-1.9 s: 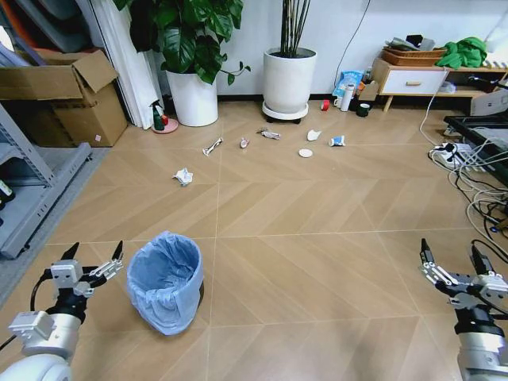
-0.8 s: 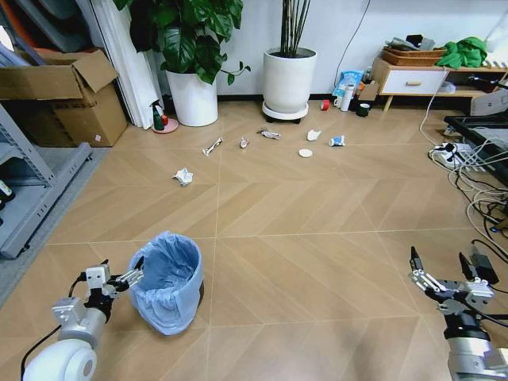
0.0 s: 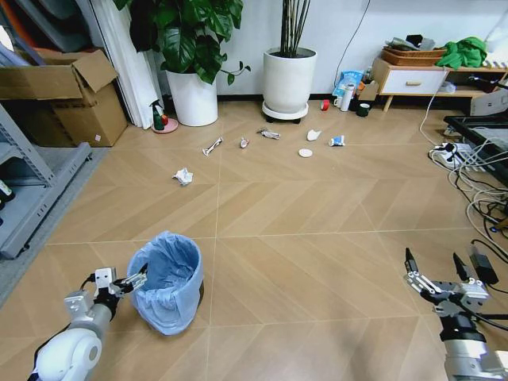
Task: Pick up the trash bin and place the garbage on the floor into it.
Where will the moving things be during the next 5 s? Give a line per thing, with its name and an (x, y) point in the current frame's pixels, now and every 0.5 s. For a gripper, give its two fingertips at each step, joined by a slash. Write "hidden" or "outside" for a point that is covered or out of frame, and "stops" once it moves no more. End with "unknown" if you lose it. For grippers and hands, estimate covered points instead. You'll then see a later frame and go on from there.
trash bin with blue liner: (165, 283) (165, 283) (167, 284) (158, 269) (152, 260) (152, 255) (152, 253) stops
crumpled white paper: (183, 177) (183, 177) (183, 177) (183, 177) (183, 177) (188, 180) (194, 189) (202, 203) (218, 221) (236, 244) (249, 264)
long black and white wrapper: (213, 146) (213, 146) (213, 146) (213, 146) (213, 146) (217, 149) (224, 156) (232, 165) (247, 178) (263, 193) (276, 205)
crumpled red wrapper: (245, 143) (245, 143) (245, 143) (245, 143) (245, 143) (249, 145) (256, 152) (266, 161) (282, 173) (302, 188) (316, 200)
robot's left gripper: (116, 270)/(145, 265) (125, 268)/(145, 265) (135, 271)/(137, 271) (129, 260)/(129, 260) (113, 245)/(113, 245) (114, 241)/(114, 241) stops
robot's right gripper: (451, 255)/(410, 251) (449, 253)/(409, 250) (449, 253)/(409, 249) (453, 252)/(411, 249) (449, 267)/(408, 263) (451, 269)/(410, 266) (452, 266)/(410, 263) stops

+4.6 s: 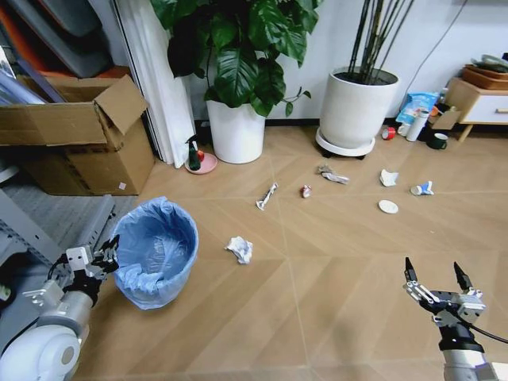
trash bin with blue liner: (155, 252) (156, 253) (158, 254) (159, 255) (158, 258) (157, 261) (156, 260) (156, 260) (161, 263) (166, 266) (177, 268)
crumpled white paper: (240, 249) (252, 268) (264, 286) (274, 301) (274, 301) (274, 301) (274, 301) (274, 301) (288, 287) (302, 274) (285, 227)
long black and white wrapper: (267, 196) (278, 208) (289, 219) (298, 229) stops
crumpled red wrapper: (306, 191) (318, 202) (331, 213) (341, 222) (341, 222) (341, 222) (341, 222) (341, 222) (341, 222) (341, 222) hidden
robot's left gripper: (116, 238)/(116, 238) (116, 239)/(116, 239) (118, 239)/(118, 239) (122, 241)/(122, 241) (120, 247)/(120, 247) (120, 245)/(120, 245) (120, 244)/(120, 244) (120, 244)/(120, 244) (121, 244)/(121, 244) (130, 247)/(131, 247) (148, 246)/(148, 246)
robot's right gripper: (451, 264)/(410, 261) (451, 263)/(410, 260) (439, 262)/(399, 261) (347, 285)/(322, 293) (320, 298)/(297, 308) (302, 299)/(280, 309) (294, 292)/(273, 300) (284, 294)/(275, 298) (281, 297)/(281, 297) (299, 285)/(298, 285) (303, 213)/(303, 214)

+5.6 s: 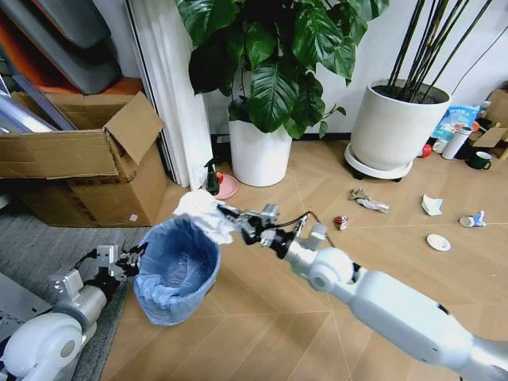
crumpled white paper: (206, 216) (175, 241) (181, 257) (187, 273) (190, 276) (190, 280) (191, 279) (191, 278) (190, 278) (191, 279) (191, 282)
long black and white wrapper: (298, 229) (298, 229) (298, 229) (298, 229) (298, 229) (298, 232) (300, 239) (301, 247) (304, 263) (308, 280) (313, 297)
crumpled red wrapper: (341, 222) (341, 222) hidden hidden (341, 222) (342, 226) (344, 232) (347, 240) (353, 254) (360, 270) (366, 286)
robot's right gripper: (222, 207)/(222, 207) (187, 232)/(186, 233) (195, 215)/(184, 228) (312, 196)/(289, 204) (391, 254)/(363, 254) (390, 268)/(363, 266) (385, 267)/(358, 265) (384, 266)/(357, 264) (383, 265)/(357, 263) (382, 266)/(355, 264) (373, 271)/(348, 269)

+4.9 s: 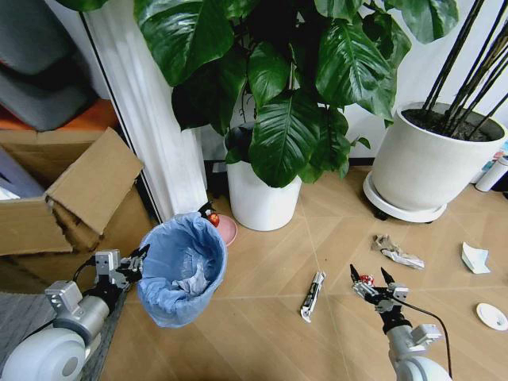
trash bin with blue liner: (182, 269) (183, 275) (179, 275) (177, 273) (177, 273) (179, 274) (189, 282) (200, 291) (207, 296) (205, 294) (203, 290)
crumpled white paper: (191, 281) (192, 287) (189, 287) (187, 284) (187, 284) (188, 285) (197, 294) (208, 304) (214, 309) (213, 306) (213, 302)
long black and white wrapper: (313, 296) (315, 300) (315, 300) (315, 300) (313, 301) (318, 304) (286, 276) (245, 241) (211, 230) (195, 254) (207, 274)
robot's left gripper: (147, 248)/(147, 248) (148, 252)/(148, 252) (145, 253)/(145, 253) (142, 251)/(142, 251) (142, 251)/(143, 251) (144, 252)/(145, 252) (161, 260)/(161, 260) (180, 270)/(180, 270) (176, 266)/(176, 266) (175, 264)/(175, 264) (172, 262)/(172, 262)
robot's right gripper: (378, 269)/(352, 267) (345, 287)/(322, 282) (334, 294)/(313, 286) (323, 295)/(303, 288) (317, 293)/(308, 290) (316, 295)/(316, 295) (323, 262)/(322, 262) (264, 216)/(264, 216) (206, 227)/(206, 227) (190, 246)/(189, 250) (202, 234)/(194, 253)

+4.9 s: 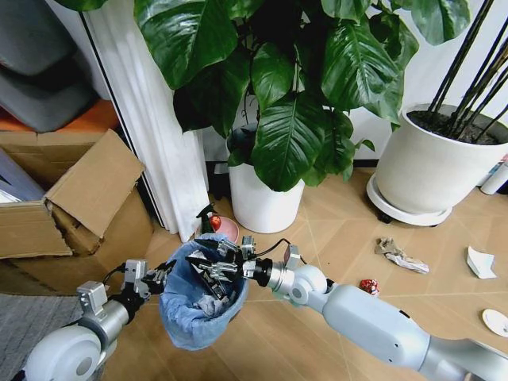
trash bin with blue liner: (203, 291) (201, 286) (203, 285) (204, 284) (203, 283) (201, 281) (200, 281) (200, 282) (203, 285) (206, 288) (209, 291)
crumpled red wrapper: (368, 290) hidden hidden (368, 290) (368, 290) (368, 290) (368, 289) (360, 275) (329, 254) (273, 254) (217, 254)
robot's left gripper: (173, 263)/(173, 263) (169, 259)/(169, 259) (171, 257)/(171, 257) (172, 256)/(172, 256) (169, 257)/(169, 257) (168, 256)/(168, 256) (166, 254)/(167, 254) (166, 255)/(167, 255) (171, 257)/(171, 257) (174, 262)/(174, 262) (179, 260)/(179, 260)
robot's right gripper: (197, 243)/(191, 259) (277, 208)/(262, 220) (353, 244)/(331, 248) (398, 288)/(371, 284) (387, 293)/(362, 289) (381, 290)/(358, 286) (372, 289)/(362, 287) (371, 290)/(362, 289) (322, 230)/(315, 234) (249, 241)/(245, 251) (226, 252)/(224, 263)

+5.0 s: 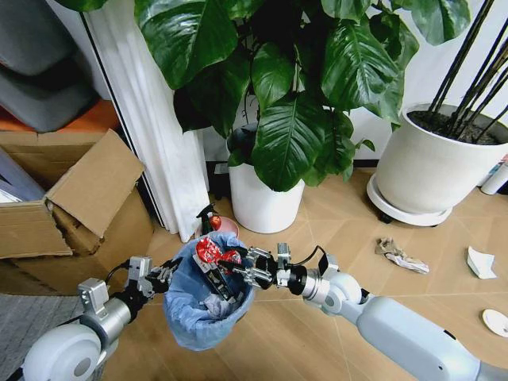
trash bin with blue liner: (209, 291) (212, 291) (208, 279) (206, 276) (207, 279) (207, 282) (208, 281) (208, 281) (205, 287) (206, 291) (212, 296)
crumpled white paper: (221, 306) (223, 306) (220, 294) (218, 291) (219, 294) (221, 296) (222, 296) (221, 296) (216, 301) (217, 305) (224, 311)
long black and white wrapper: (214, 278) (215, 279) (214, 269) (212, 266) (211, 269) (212, 271) (213, 270) (213, 270) (209, 274) (210, 279) (216, 284)
crumpled red wrapper: (217, 254) (222, 297) (224, 290) (222, 286) (222, 289) (223, 291) (224, 290) (224, 291) (219, 295) (220, 300) (226, 305)
robot's left gripper: (179, 260)/(179, 260) (182, 259)/(182, 259) (175, 252)/(175, 252) (170, 251)/(170, 251) (171, 256)/(171, 256) (172, 257)/(172, 257) (173, 256)/(173, 256) (173, 256)/(173, 256) (173, 260)/(173, 260) (173, 264)/(173, 264) (180, 268)/(180, 268)
robot's right gripper: (226, 252)/(224, 263) (229, 251)/(223, 271) (273, 222)/(260, 241) (377, 249)/(352, 253) (394, 273)/(368, 271) (389, 274)/(363, 272) (390, 274)/(364, 272) (387, 275)/(362, 273) (383, 276)/(358, 275) (380, 279)/(354, 278) (378, 282)/(352, 282)

